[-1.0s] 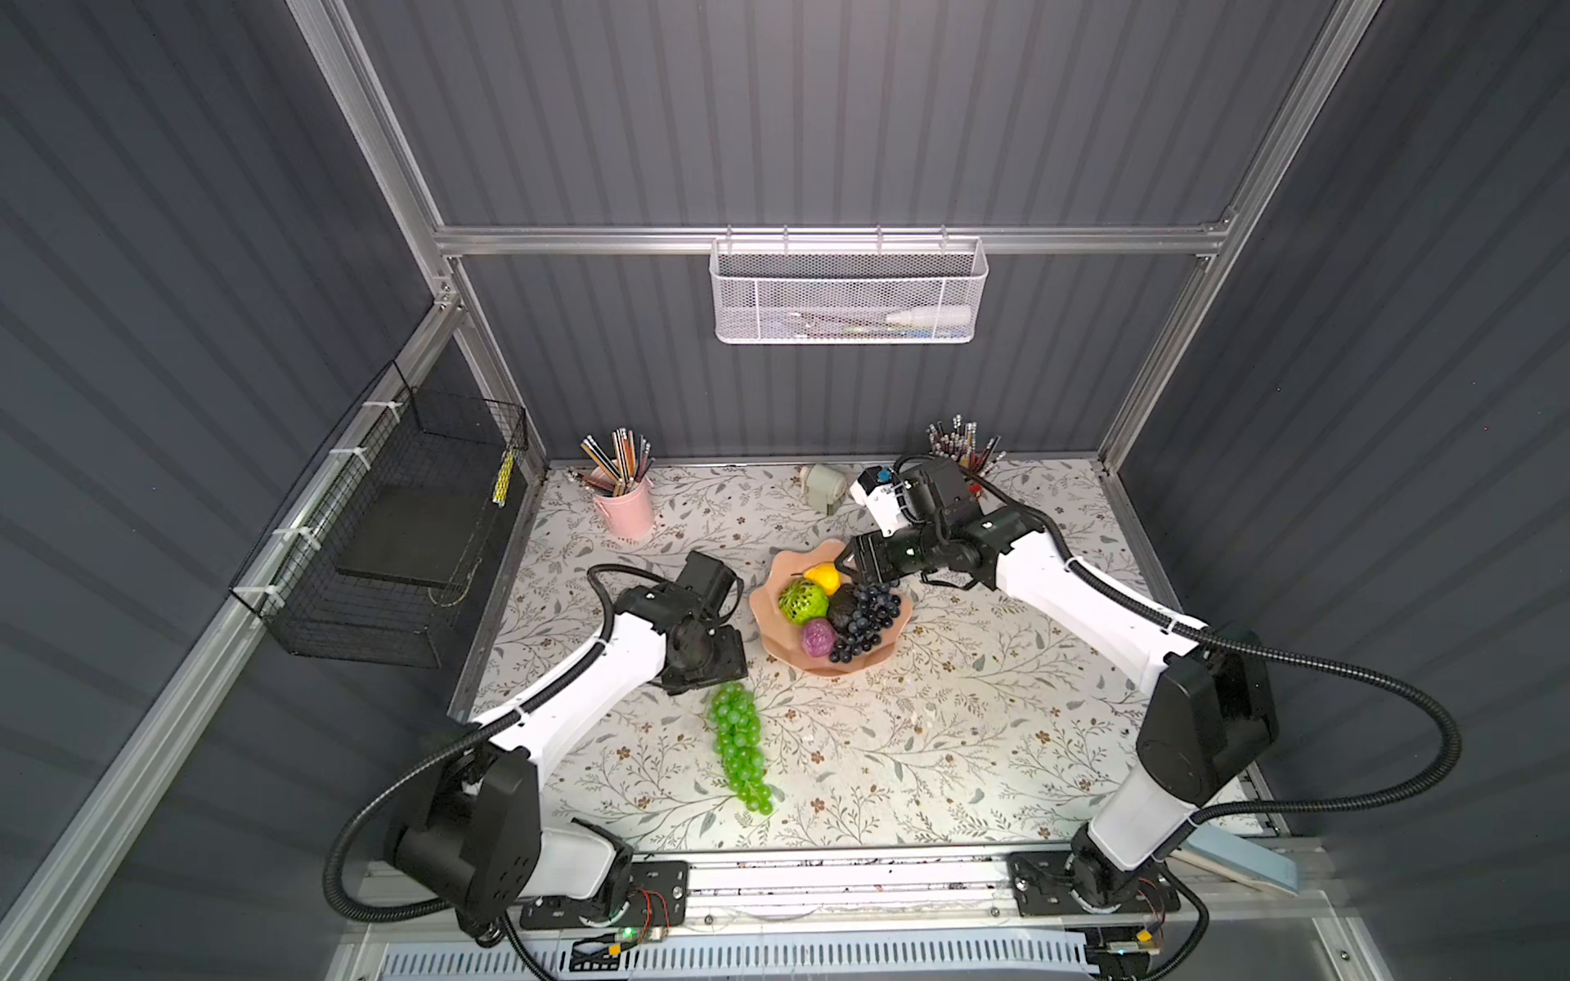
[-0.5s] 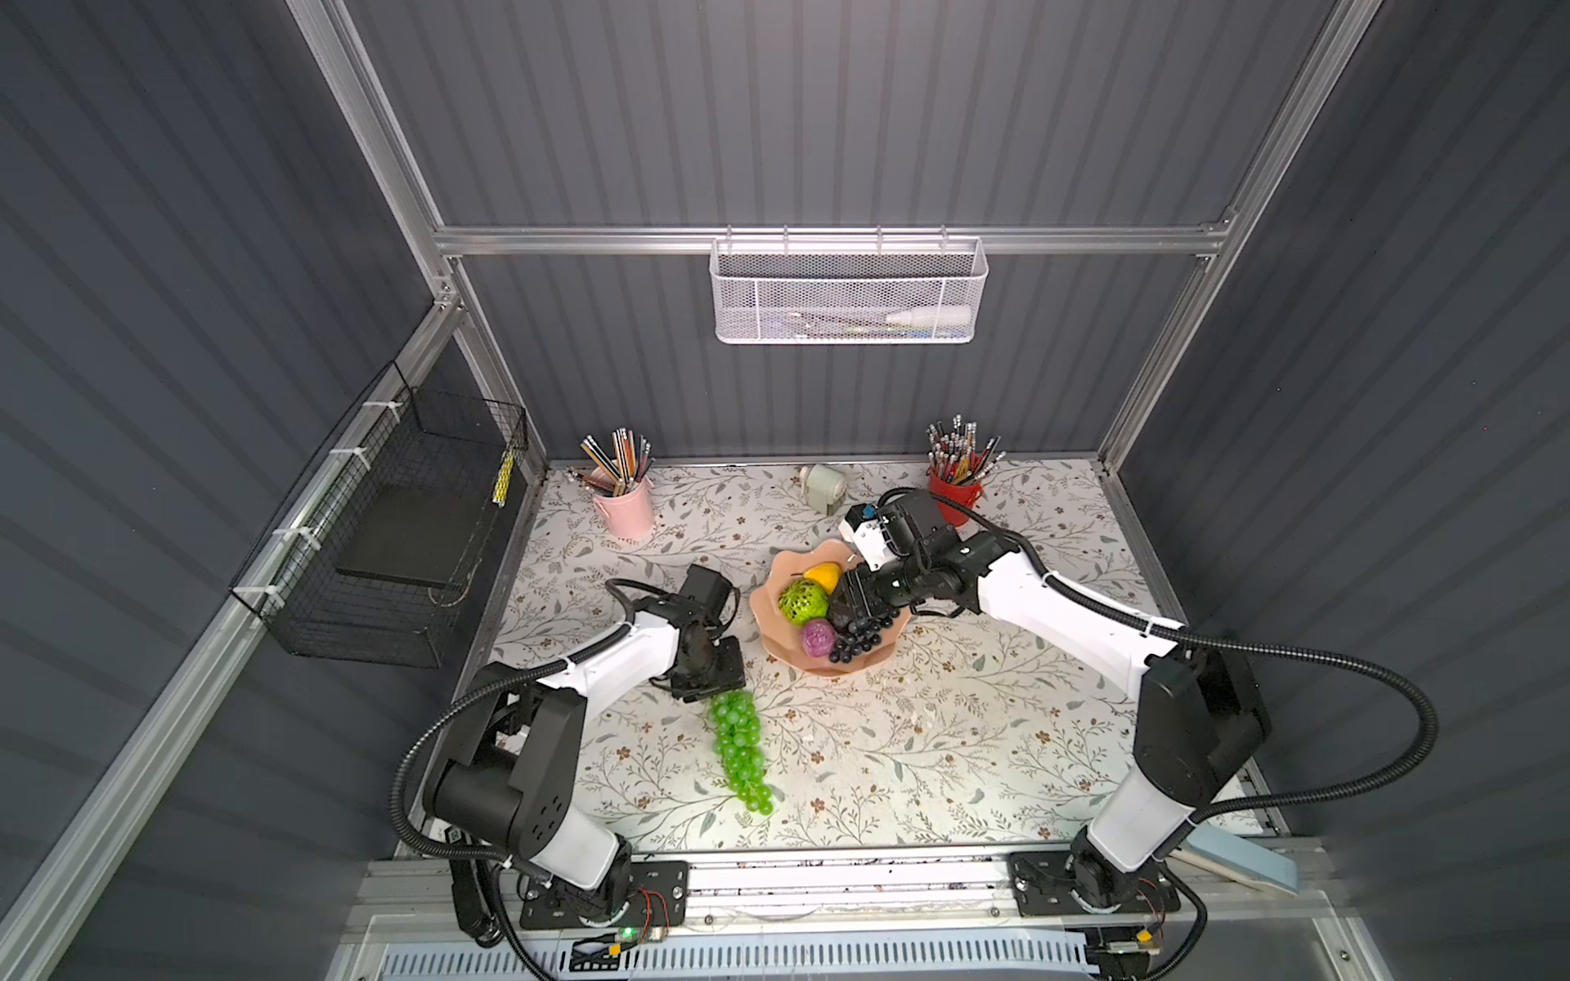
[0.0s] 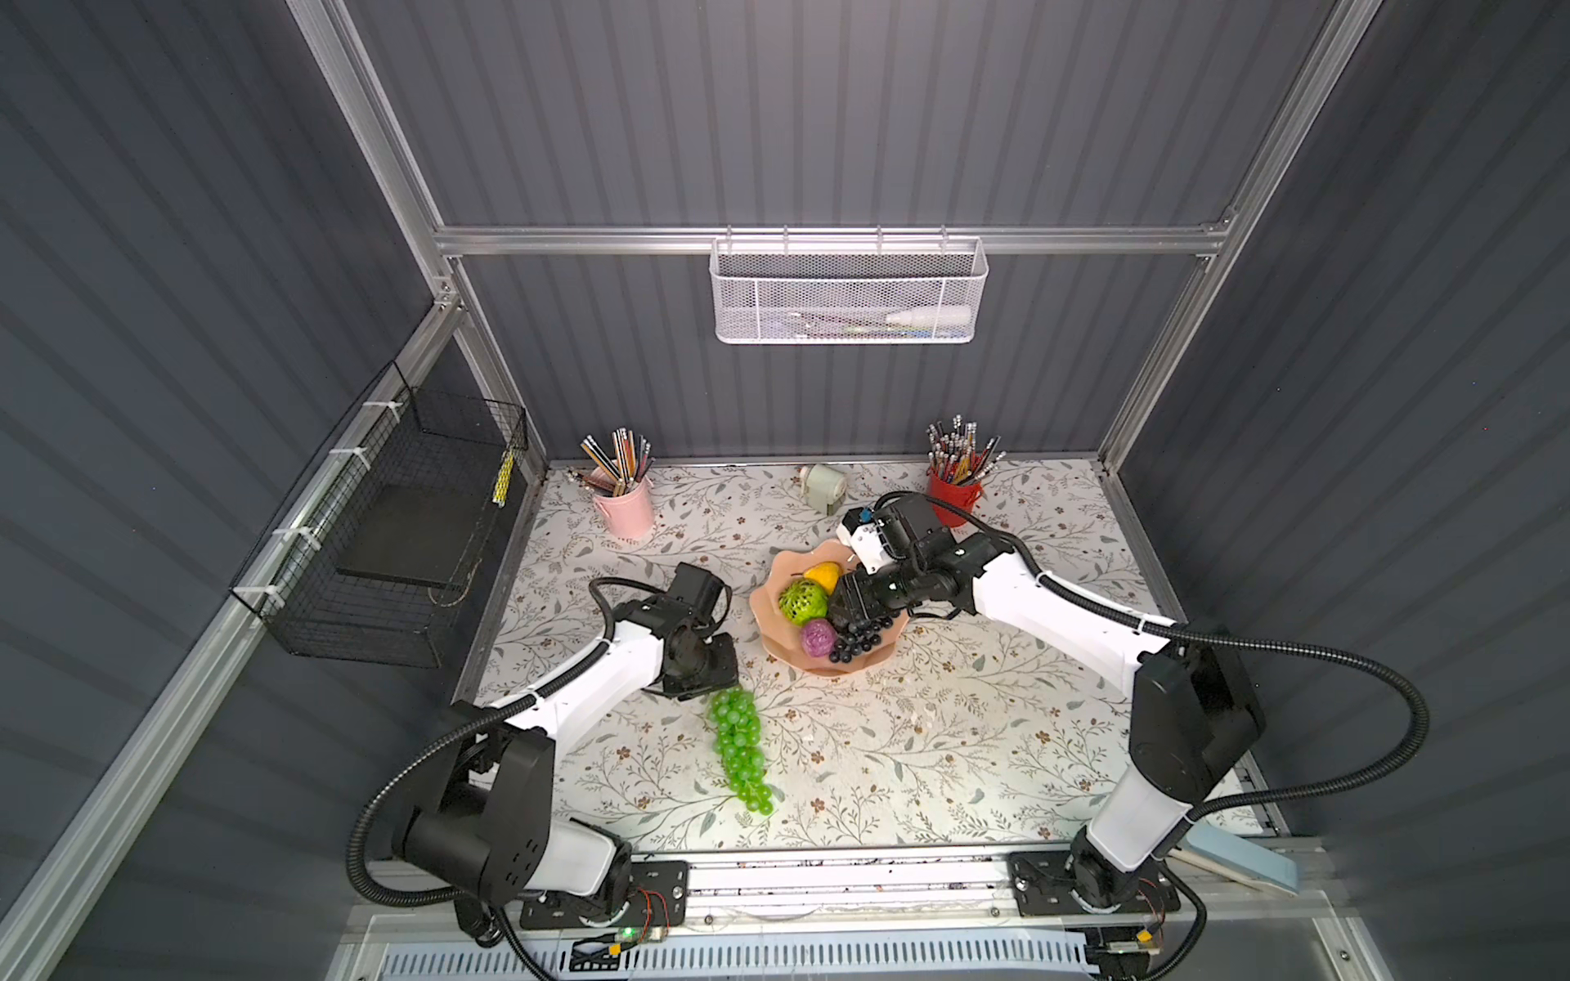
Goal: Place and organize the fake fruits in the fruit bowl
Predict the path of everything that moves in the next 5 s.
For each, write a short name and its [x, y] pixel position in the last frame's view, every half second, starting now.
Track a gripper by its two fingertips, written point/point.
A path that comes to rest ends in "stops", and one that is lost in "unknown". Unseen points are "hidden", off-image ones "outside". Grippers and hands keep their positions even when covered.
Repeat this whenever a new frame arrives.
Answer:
green grape bunch: [741, 746] [738, 746] [736, 741] [733, 737] [731, 733] [724, 674] [784, 642] [844, 609] [868, 598] [861, 625] [845, 636]
left gripper: [709, 692]/[734, 687] [706, 701]/[724, 692] [706, 697]/[722, 687] [706, 692]/[720, 682] [706, 687]/[719, 677] [719, 638]/[729, 628] [779, 609]/[788, 599] [839, 580]/[847, 571] [861, 576]/[871, 567] [847, 606]/[857, 595] [822, 620]/[831, 607]
right gripper: [851, 618]/[834, 601] [849, 623]/[832, 606] [847, 625]/[830, 607] [845, 626]/[828, 609] [844, 628]/[827, 611] [856, 606]/[844, 589] [881, 601]/[869, 580] [905, 596]/[895, 572] [915, 594]/[905, 571] [915, 594]/[903, 571] [899, 596]/[888, 574]

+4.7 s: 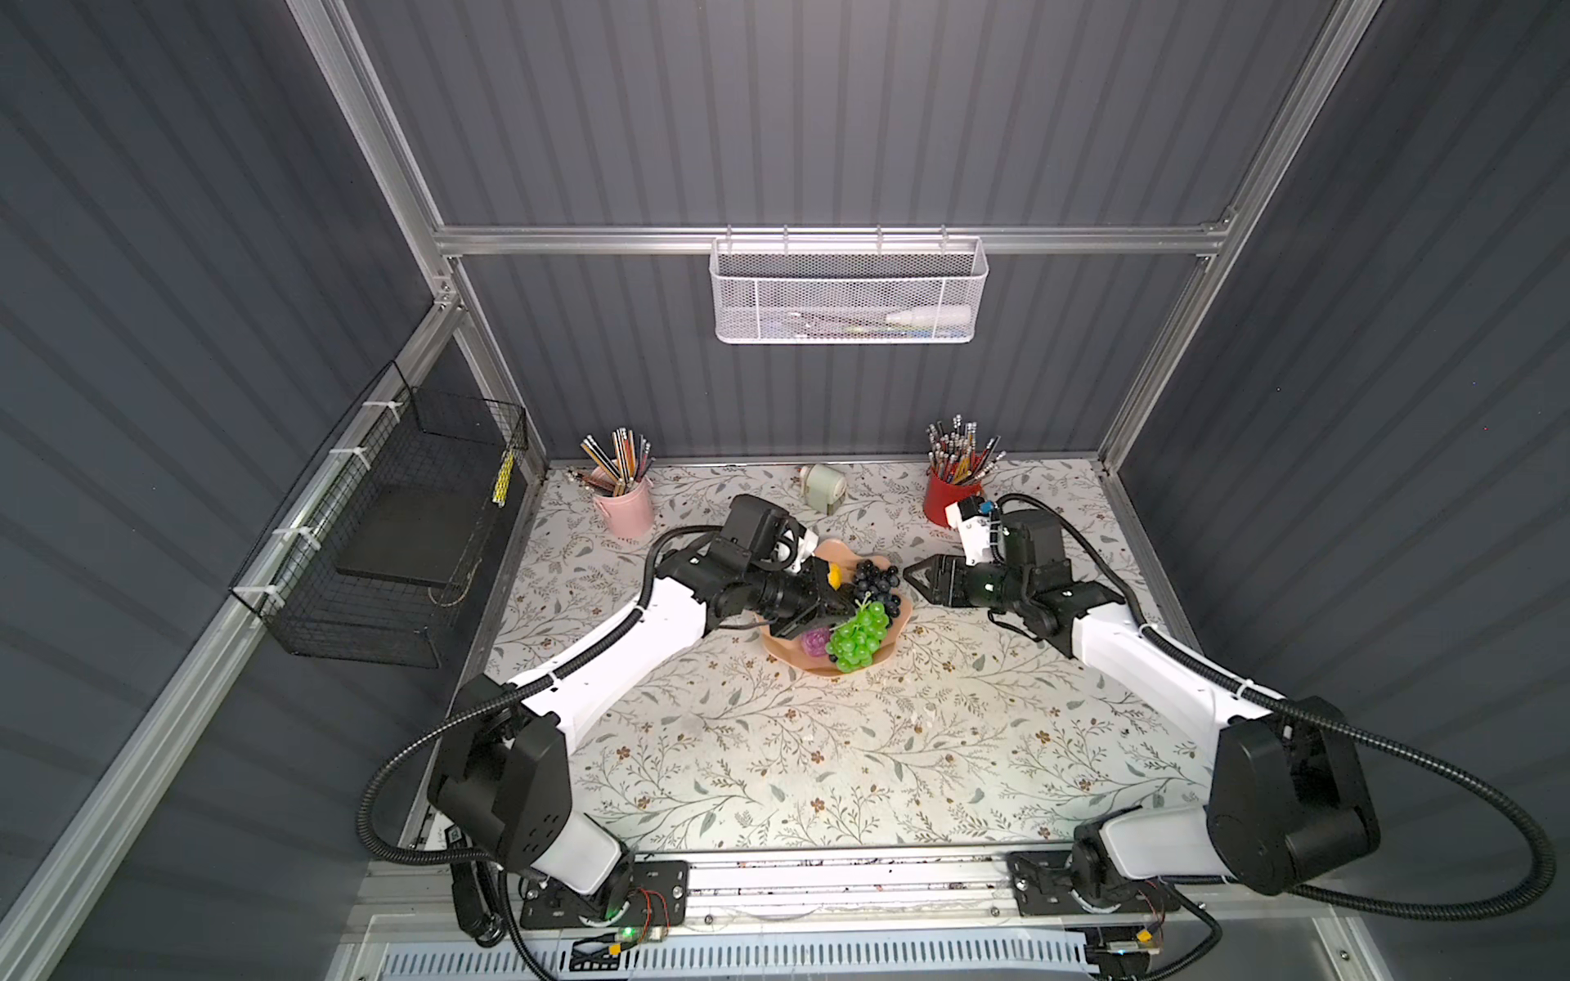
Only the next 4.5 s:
green grape bunch: [859, 635] [835, 637] [816, 638] stops
left gripper: [841, 618]/[851, 606] [809, 622]/[817, 607] [780, 627]/[787, 610] [768, 638]/[775, 620] [760, 633]/[768, 618] [750, 607]/[753, 582] [739, 582]/[738, 546] [726, 568]/[722, 524] [703, 598]/[699, 558] [679, 629]/[677, 592]
right gripper: [915, 594]/[903, 571] [888, 598]/[878, 576] [863, 604]/[855, 583] [849, 621]/[836, 603] [829, 642]/[817, 625] [871, 613]/[861, 586] [913, 583]/[905, 546] [953, 564]/[946, 521] [981, 590]/[980, 548] [1010, 615]/[1014, 576]

